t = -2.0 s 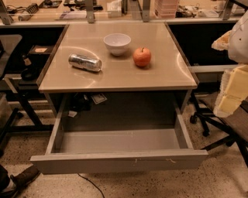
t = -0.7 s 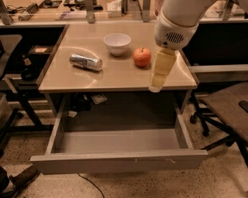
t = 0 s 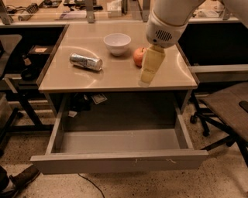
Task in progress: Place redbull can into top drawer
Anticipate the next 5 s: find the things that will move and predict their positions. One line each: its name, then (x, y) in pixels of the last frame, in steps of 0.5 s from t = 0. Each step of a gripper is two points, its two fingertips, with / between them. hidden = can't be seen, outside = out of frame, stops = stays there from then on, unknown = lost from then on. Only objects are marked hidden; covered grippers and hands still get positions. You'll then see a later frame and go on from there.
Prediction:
robot gripper: (143, 84)/(152, 35) (128, 72)/(138, 30) (122, 68)/(133, 29) (113, 66)/(126, 29) (108, 63)/(122, 29) (96, 62)/(110, 28) (86, 59)/(100, 26) (83, 61)/(97, 29) (80, 64)/(95, 33) (80, 67)/(94, 37) (79, 69)/(95, 41)

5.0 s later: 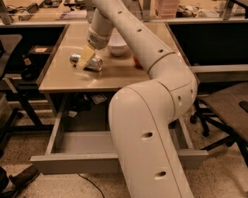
silver redbull can: (86, 62) (86, 61) (88, 59) (87, 60) (85, 60) (89, 61) (92, 69) (96, 71) (98, 79) (99, 79) (99, 87)
robot gripper: (79, 69)/(95, 41) (82, 70)/(94, 48) (86, 67)/(91, 55) (86, 68)/(91, 55) (84, 68)/(90, 55) (87, 70)/(93, 56) (91, 78)/(97, 64) (95, 80)/(101, 65) (96, 88)/(103, 73) (96, 89)/(104, 74) (95, 97)/(105, 82)

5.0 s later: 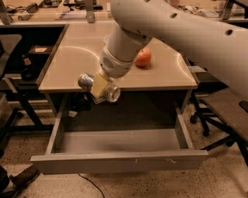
silver redbull can: (99, 87) (102, 107) (104, 114) (108, 122) (110, 127) (112, 130) (113, 131) (114, 132) (115, 133) stops
robot gripper: (95, 97)/(105, 82) (97, 117)/(108, 101) (99, 123)/(111, 108) (102, 131)/(114, 117) (104, 135)/(117, 121) (106, 138)/(118, 124) (108, 139)/(119, 126) (109, 140)/(120, 127) (110, 141)/(121, 128) (110, 141)/(121, 129) (111, 141)/(123, 128)

